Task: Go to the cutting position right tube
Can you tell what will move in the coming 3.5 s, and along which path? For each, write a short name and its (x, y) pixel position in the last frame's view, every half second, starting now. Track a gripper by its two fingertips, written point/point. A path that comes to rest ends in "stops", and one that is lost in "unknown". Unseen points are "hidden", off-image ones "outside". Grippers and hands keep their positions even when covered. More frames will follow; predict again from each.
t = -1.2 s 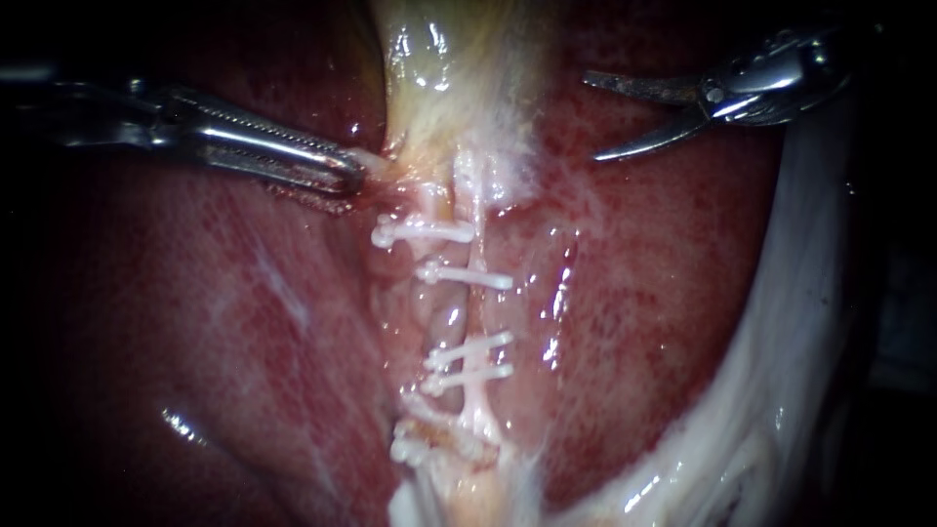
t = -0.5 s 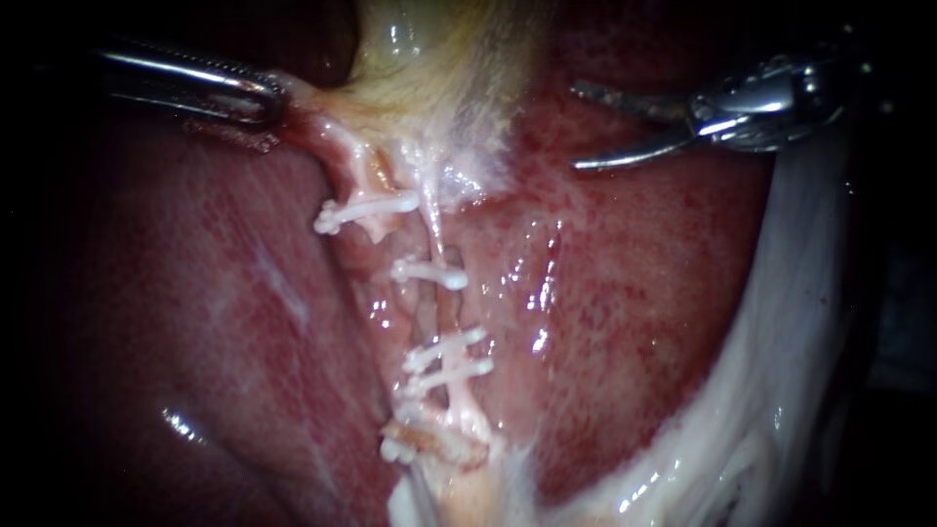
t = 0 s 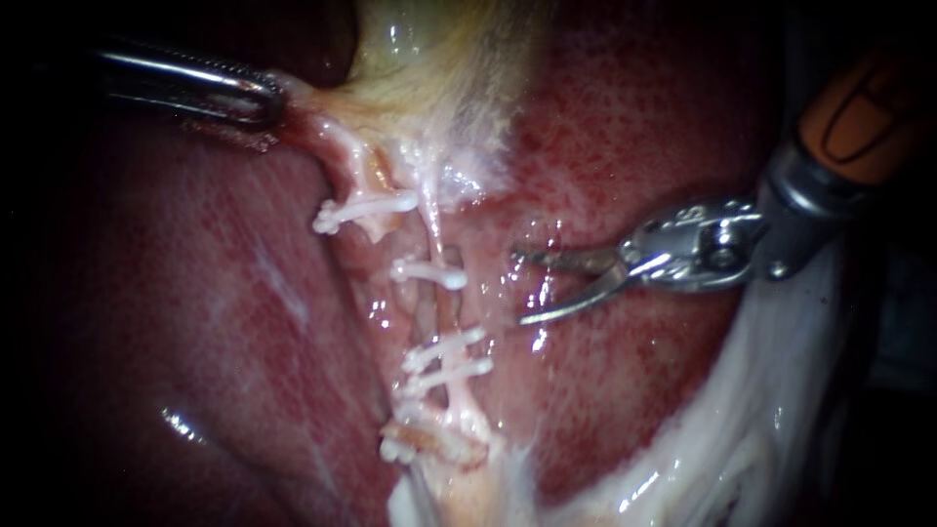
thin tissue tube with white clips: (445, 300) (444, 300) (441, 302) (439, 302) (432, 303) (425, 303) stops
right gripper: (511, 255)/(517, 322) (458, 318)/(447, 375) (417, 322)/(426, 379) (411, 316)/(430, 367) (369, 318)/(392, 369) (348, 316)/(370, 359) (334, 314)/(360, 362) (324, 316)/(353, 369)

